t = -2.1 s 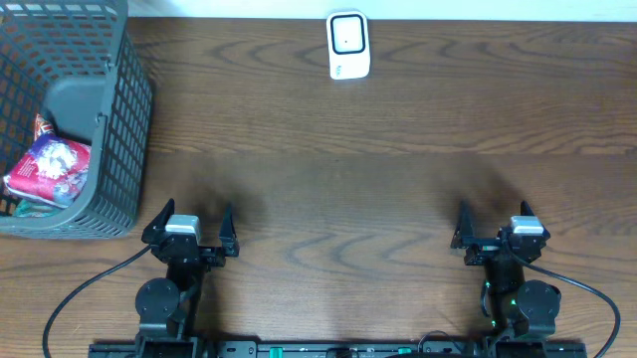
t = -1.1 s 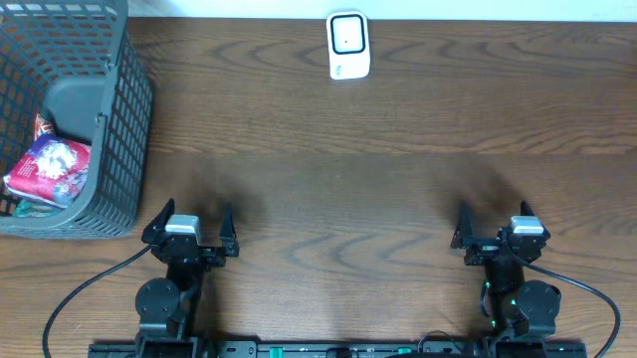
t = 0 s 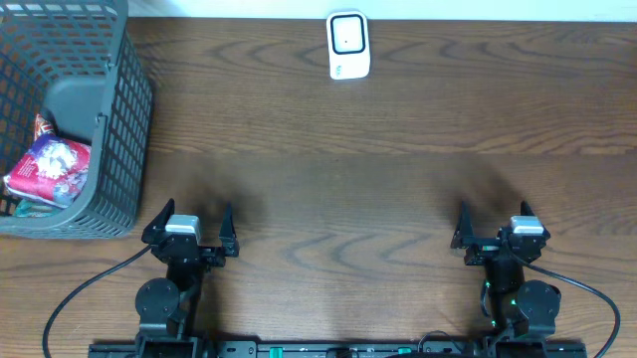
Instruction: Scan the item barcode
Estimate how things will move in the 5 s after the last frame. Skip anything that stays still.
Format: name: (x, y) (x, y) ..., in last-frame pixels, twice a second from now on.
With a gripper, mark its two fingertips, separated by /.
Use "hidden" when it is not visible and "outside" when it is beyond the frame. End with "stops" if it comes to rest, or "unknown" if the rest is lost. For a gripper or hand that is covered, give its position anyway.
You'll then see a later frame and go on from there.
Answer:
robot's left gripper: (176, 201)/(228, 206) (176, 201)/(228, 206) (176, 201)/(228, 206) (176, 201)/(229, 206) (176, 201)/(229, 206) (203, 200)/(249, 210) (218, 194)/(262, 218) (192, 166)/(246, 186) (221, 139)/(267, 156) (162, 58)/(223, 65) (5, 52)/(63, 21)

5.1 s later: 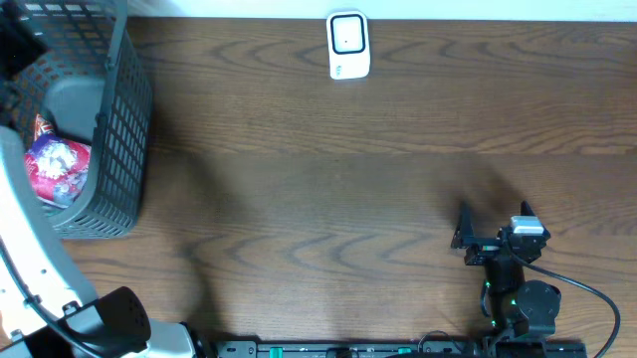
pink and purple packet: (50, 170) (50, 170) (50, 170) (50, 170) (54, 170) (45, 151) (37, 133) (103, 113) (217, 91) (322, 89) (359, 130)
robot's left gripper: outside/(32, 23) outside/(10, 53) outside/(28, 126) (13, 187)/(53, 151) (21, 207)/(56, 169) (49, 203)/(69, 182) (53, 190)/(55, 188) outside (140, 43)/(143, 41) (308, 99)/(311, 98) (334, 139)/(358, 138)

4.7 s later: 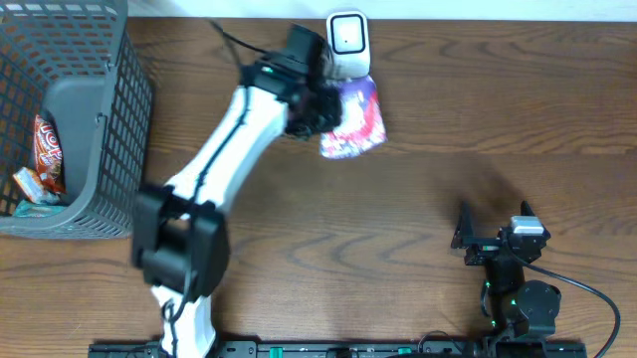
pink and purple packet: (350, 117) (364, 138) (364, 138) (365, 138) (367, 137) (371, 136) (374, 135) stops
robot's left gripper: (332, 124)/(335, 124) (336, 139)/(360, 138) (317, 124)/(336, 120) (313, 136)/(315, 136) (333, 124)/(335, 124) (342, 124)/(343, 124) (327, 135)/(329, 135) (343, 147)/(345, 147) (344, 144)/(345, 144) (296, 79)/(314, 76) (90, 1)/outside

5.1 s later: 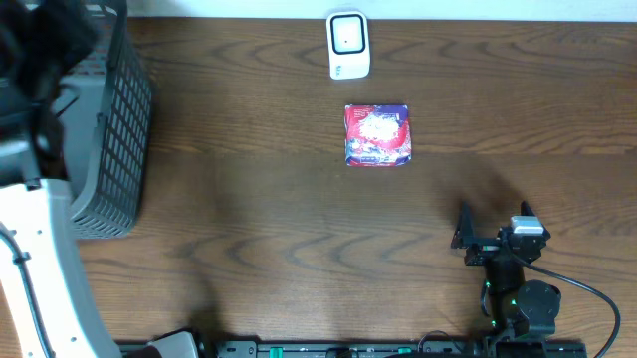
teal packet: hidden (38, 207) (38, 207) hidden hidden hidden hidden hidden hidden (89, 100) (201, 47)
small orange and white pack: hidden (35, 187) (35, 187) hidden hidden hidden hidden hidden hidden (71, 153) hidden
red candy bar: hidden (48, 154) (48, 154) (48, 154) (48, 154) (52, 153) (53, 153) (54, 153) (66, 138) (76, 126) (76, 126)
robot's left gripper: (47, 22)/outside outside/(4, 95) outside/(41, 141) (31, 211)/(69, 174) (33, 216)/(68, 178) (44, 222)/(70, 194) (51, 224)/(71, 202) (67, 220)/(69, 217) (83, 151)/(84, 147) (38, 88)/(40, 83) (210, 46)/(215, 45)

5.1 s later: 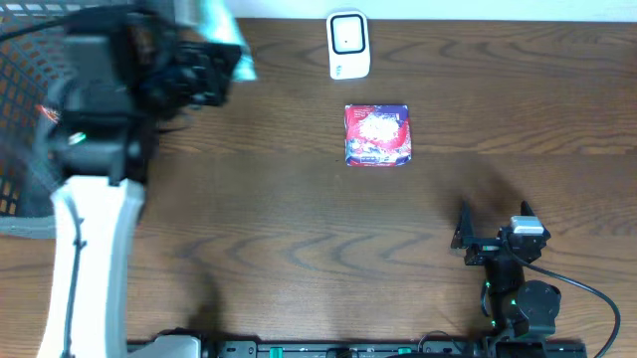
teal packet: (223, 37) (264, 78) (304, 119) (324, 137) (330, 140) stops
robot's left gripper: (244, 54)/(249, 55) (309, 117)/(314, 118) (323, 149)/(327, 149) (324, 145)/(333, 146) (327, 144)/(344, 146) (278, 90)/(299, 89) (138, 31)/(165, 23) outside/(19, 68) (12, 125)/(45, 99) (49, 145)/(79, 121) (63, 158)/(89, 137)

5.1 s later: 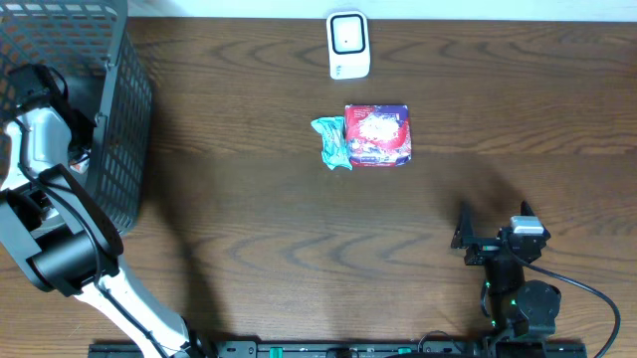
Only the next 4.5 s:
small orange and white pack: (71, 153) (71, 157) (72, 160) (73, 165) (73, 166) hidden (181, 22) (240, 53) (287, 95) (292, 134)
robot's left gripper: (64, 159)/(88, 141) (63, 157)/(80, 144) (68, 163)/(82, 152) (72, 173)/(90, 159) (79, 173)/(83, 170) (16, 102)/(20, 95) (162, 34)/(169, 31) (277, 83)/(284, 83) (285, 131)/(291, 131) (294, 142)/(300, 142)

